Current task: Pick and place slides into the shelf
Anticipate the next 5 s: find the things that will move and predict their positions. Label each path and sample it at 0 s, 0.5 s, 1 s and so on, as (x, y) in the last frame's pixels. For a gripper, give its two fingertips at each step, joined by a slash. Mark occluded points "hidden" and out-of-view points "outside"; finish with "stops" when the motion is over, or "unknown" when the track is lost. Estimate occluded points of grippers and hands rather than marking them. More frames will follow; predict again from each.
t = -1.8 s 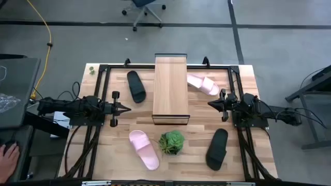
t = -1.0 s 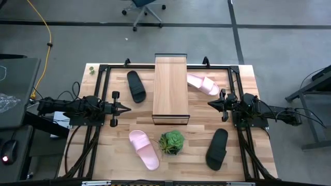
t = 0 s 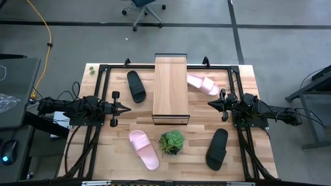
robot's left gripper: (131, 110)/(131, 110) (131, 110)/(131, 110) (131, 111)/(131, 111) (131, 111)/(131, 111) (131, 110)/(131, 110) (131, 110)/(131, 110) (131, 106)/(131, 107) (130, 99)/(130, 99) stops
robot's right gripper: (207, 103)/(207, 103) (207, 103)/(207, 103) (207, 103)/(207, 103) (207, 103)/(207, 103) (208, 103)/(208, 103) (210, 94)/(210, 94) (217, 86)/(217, 86) (223, 75)/(223, 75) (217, 69)/(217, 69) (212, 68)/(212, 68) (207, 71)/(208, 71)

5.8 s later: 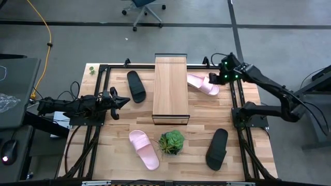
pink slide sandal: (202, 84) (202, 84) (202, 84) (202, 84) (202, 84) (201, 83) (200, 83) (199, 82) (200, 79) (205, 73) (207, 66)
robot's right gripper: (208, 83)/(210, 83) (209, 87)/(212, 89) (213, 83)/(217, 86) (210, 84)/(215, 87) (208, 83)/(213, 86) (204, 82)/(207, 86) (204, 82)/(207, 85) (205, 83)/(205, 83) (206, 79)/(206, 79) (214, 74)/(214, 74) (218, 65)/(218, 65)

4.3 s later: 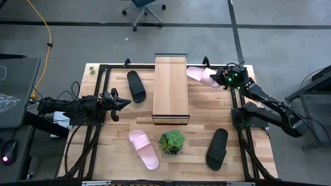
pink slide sandal: (204, 76) (206, 69) (208, 61) (197, 58) (189, 59) (179, 59) (177, 59) (174, 60) (171, 59) (173, 61) (174, 61)
robot's left gripper: (131, 102)/(131, 102) (131, 102)/(131, 102) (131, 102)/(131, 102) (131, 102)/(131, 102) (131, 102)/(131, 102) (131, 101)/(131, 101) (122, 86)/(122, 86) (131, 78)/(131, 78) (134, 68)/(134, 68) (136, 66)/(136, 66) (138, 65)/(138, 65)
robot's right gripper: (210, 76)/(210, 76) (218, 68)/(218, 68) (216, 62)/(216, 62) (206, 57)/(206, 57) (198, 57)/(198, 57) (188, 58)/(188, 58) (186, 57)/(186, 57) (184, 58)/(184, 58) (179, 57)/(179, 57) stops

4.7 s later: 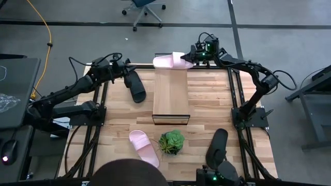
robot's left gripper: (137, 66)/(137, 66) (138, 65)/(138, 65) (138, 65)/(138, 65) (138, 66)/(138, 66) (138, 66)/(138, 66) (138, 67)/(138, 67) (138, 67)/(138, 67) (138, 67)/(138, 67) (139, 68)/(139, 68) (140, 74)/(140, 74) (141, 80)/(141, 80)
robot's right gripper: (181, 58)/(181, 58) (180, 58)/(180, 58) (180, 58)/(180, 58) (179, 57)/(180, 59) (179, 56)/(181, 59) (180, 56)/(181, 59) (180, 56)/(182, 58) (183, 55)/(186, 56) (187, 53)/(190, 54) (196, 63)/(199, 63) (197, 75)/(200, 75)

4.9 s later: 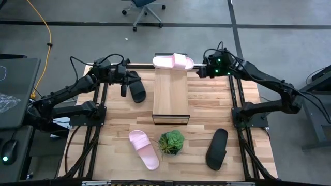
pink slide sandal: (144, 150) (144, 150) (144, 150) (144, 150) (144, 150) (144, 150) (144, 150) (145, 150) (146, 151) (148, 154) (149, 156)
robot's left gripper: (141, 79)/(141, 79) (140, 92)/(140, 92) (134, 115)/(134, 115) (132, 126)/(132, 126) (136, 137)/(136, 137) (135, 139)/(134, 142) (135, 139)/(135, 143) (137, 139)/(137, 143) (137, 140)/(138, 144) (141, 144)/(141, 148) (141, 146)/(141, 148)
robot's right gripper: (196, 73)/(200, 73) (202, 91)/(205, 89) (203, 94)/(205, 91) stops

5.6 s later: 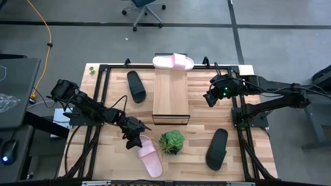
pink slide sandal: (149, 156) (149, 156) (145, 147) (136, 125) (134, 107) (133, 91) (138, 80) (151, 80) (160, 79) (167, 77) (172, 76)
robot's left gripper: (141, 147)/(141, 147) (141, 147)/(141, 147) (138, 140)/(138, 140) (128, 126)/(128, 126) (121, 100)/(121, 100) (116, 84)/(116, 84) (127, 86)/(127, 86) (142, 81)/(142, 81) (151, 79)/(151, 79) (157, 75)/(157, 75) (162, 74)/(162, 74)
robot's right gripper: (203, 96)/(206, 93) (203, 96)/(206, 93) (203, 96)/(206, 92) (203, 95)/(207, 92) (199, 91)/(202, 88) (195, 84)/(197, 81) (184, 79)/(185, 76) (179, 70)/(181, 67) (171, 60)/(173, 57) (167, 60)/(168, 56) (167, 63)/(167, 60)

